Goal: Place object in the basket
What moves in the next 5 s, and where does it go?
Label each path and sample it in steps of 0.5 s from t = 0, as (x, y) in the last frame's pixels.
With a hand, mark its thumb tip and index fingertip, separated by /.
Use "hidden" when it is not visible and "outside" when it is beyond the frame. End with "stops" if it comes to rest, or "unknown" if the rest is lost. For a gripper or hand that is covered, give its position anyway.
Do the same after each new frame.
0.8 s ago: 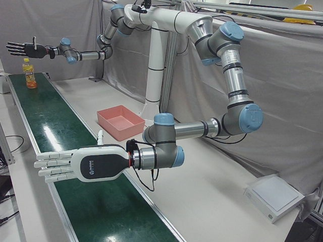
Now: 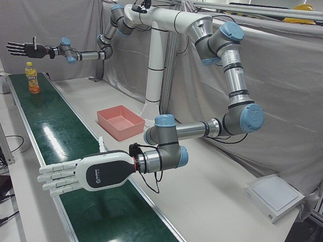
yellow-capped drink bottle: (32, 79) (34, 81) (36, 85) (38, 88) (41, 91) (43, 95) (45, 99) (48, 103) (51, 107) (54, 113) (58, 118)
right robot hand: (101, 138)/(40, 170) (104, 142)/(50, 179) (102, 140)/(51, 172) (100, 139)/(48, 168) (100, 139)/(45, 167) (100, 139)/(44, 166) (99, 138)/(44, 165) (95, 135)/(39, 157) (90, 131)/(34, 150) (88, 127)/(33, 144) (87, 123)/(33, 138)

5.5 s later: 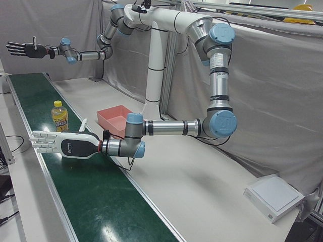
yellow-capped drink bottle: (61, 123) (66, 129) (70, 134) (72, 123) (79, 109) (91, 93) (99, 90) (107, 90) (114, 89) (117, 102) (119, 117)
right robot hand: (85, 119)/(33, 133) (83, 120)/(47, 126) (81, 121)/(61, 120) (82, 111)/(65, 109) (87, 99)/(73, 96) (98, 84)/(88, 81) (108, 82)/(95, 79) (118, 82)/(102, 78) (127, 82)/(108, 78) (130, 80)/(106, 76) (131, 77)/(101, 74)

